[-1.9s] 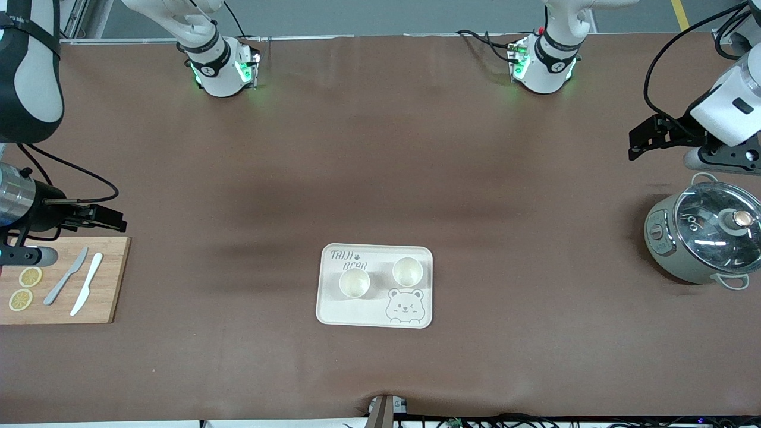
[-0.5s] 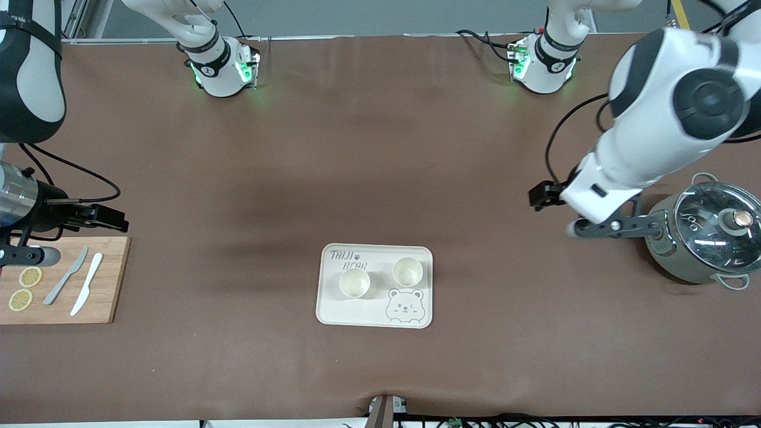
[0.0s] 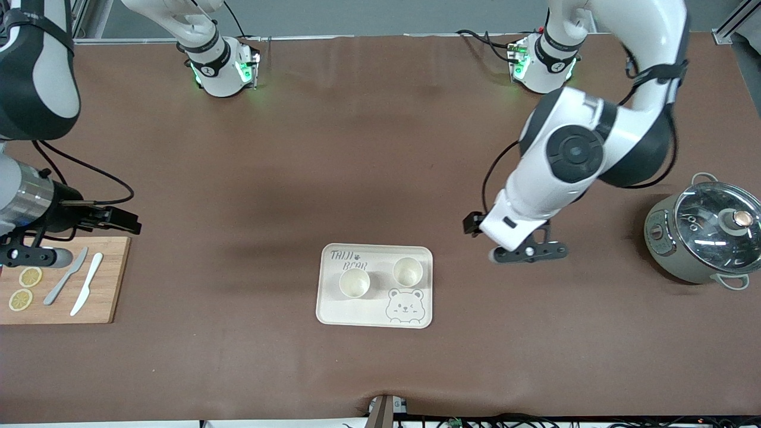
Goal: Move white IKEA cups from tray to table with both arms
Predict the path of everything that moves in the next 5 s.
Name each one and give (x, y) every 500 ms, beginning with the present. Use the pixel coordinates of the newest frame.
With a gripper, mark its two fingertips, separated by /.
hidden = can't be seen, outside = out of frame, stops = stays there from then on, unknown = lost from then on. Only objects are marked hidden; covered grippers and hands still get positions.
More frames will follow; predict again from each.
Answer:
white cup: (408, 272) (408, 272) (408, 272) (408, 272) (408, 272) (408, 272) (408, 273) (411, 277) (412, 277) (431, 270) (475, 252)
robot's left gripper: (475, 233)/(516, 229) (438, 243)/(476, 241) (419, 251)/(454, 251) (412, 263)/(446, 263) (409, 271)/(442, 272) (410, 275)/(443, 275) (410, 279)/(439, 279) (420, 282)/(425, 282) (421, 283)/(422, 283) (440, 272)/(441, 272) (488, 255)/(489, 255)
robot's right gripper: (95, 227)/(138, 230) (126, 229)/(167, 235) (177, 233)/(215, 246) (244, 251)/(278, 266) (286, 268)/(318, 280) (301, 276)/(332, 286) (311, 272)/(343, 281) (320, 273)/(351, 280) (323, 275)/(353, 283) (327, 276)/(355, 282) (338, 280)/(346, 282)

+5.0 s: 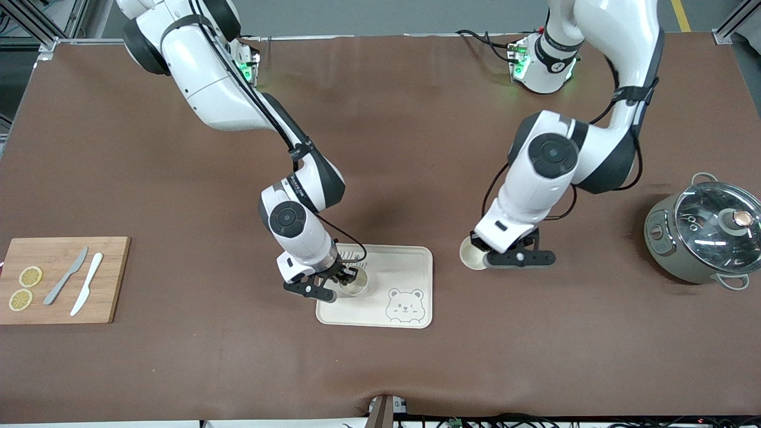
white cup: (353, 282) (351, 281) (349, 280) (336, 276) (295, 270) (241, 264) (187, 257) (180, 256) (191, 260) (201, 264) (207, 266)
white cup: (476, 252) (527, 226) (563, 207) (575, 201) (573, 204) (567, 210) (561, 216) stops
robot's left gripper: (488, 255)/(490, 255) (542, 228)/(543, 228) (581, 209)/(582, 209) (593, 203)/(594, 203) (589, 210)/(590, 210) (570, 217)/(571, 217) (566, 218)/(572, 219) (556, 215)/(585, 220) (555, 215)/(589, 221) (560, 217)/(595, 224) (565, 230)/(602, 236)
robot's right gripper: (338, 280)/(346, 282) (341, 281)/(343, 281) (342, 282)/(343, 283) (334, 276)/(335, 276) (273, 270)/(275, 271) (213, 258)/(214, 258) (156, 256)/(158, 256) (171, 262)/(173, 262) (181, 265)/(182, 265) (192, 270)/(194, 269) (199, 272)/(200, 272)

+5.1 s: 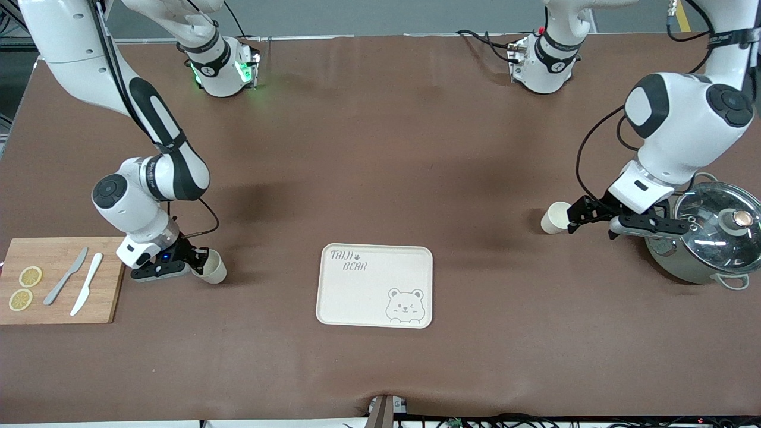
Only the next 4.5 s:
robot's left gripper: (571, 231)/(608, 236) (566, 217)/(608, 219) (591, 195)/(637, 198) (611, 178)/(660, 179) (619, 170)/(668, 171) (617, 169)/(667, 171) (646, 171)/(697, 173) (648, 164)/(703, 167) (641, 165)/(695, 168) (641, 165)/(695, 167)
robot's right gripper: (199, 272)/(200, 272) (190, 274)/(207, 271) (179, 274)/(211, 268) (173, 274)/(205, 268) (151, 268)/(185, 262) (128, 267)/(165, 260) (94, 254)/(135, 246) (80, 249)/(123, 242) (80, 237)/(125, 235) (88, 235)/(133, 233)

